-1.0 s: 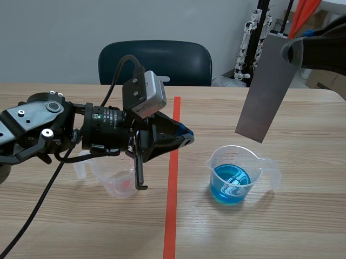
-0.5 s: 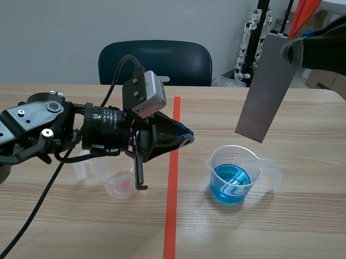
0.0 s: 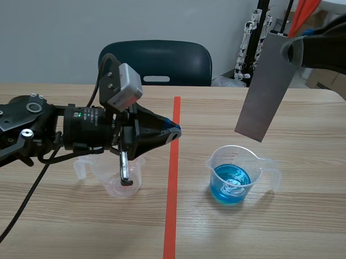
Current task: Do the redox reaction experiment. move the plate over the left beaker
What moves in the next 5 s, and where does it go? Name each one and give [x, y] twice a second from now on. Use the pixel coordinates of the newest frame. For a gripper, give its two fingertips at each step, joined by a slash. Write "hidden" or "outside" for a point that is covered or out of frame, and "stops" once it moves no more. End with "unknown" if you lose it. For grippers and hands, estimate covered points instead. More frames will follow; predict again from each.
gray metal plate: [267, 86] [259, 90] [245, 83] [211, 78] [168, 79] [126, 73] [101, 76] [98, 80] [94, 83] [92, 86] [93, 88]
robot's left gripper: [165, 136]/[165, 136] [105, 150]/[105, 150] [47, 198]/[51, 207] outside/[17, 256] outside outside outside outside outside stops
robot's right gripper: [289, 49]/[290, 49] [282, 53]/[282, 52] [265, 41]/[266, 41] [226, 37]/[226, 37] [180, 44]/[180, 44] [131, 38]/[131, 37] [88, 37]/[88, 36] [96, 41]/[96, 40] [86, 48]/[87, 48] [85, 48]/[86, 48] [86, 50]/[87, 50]

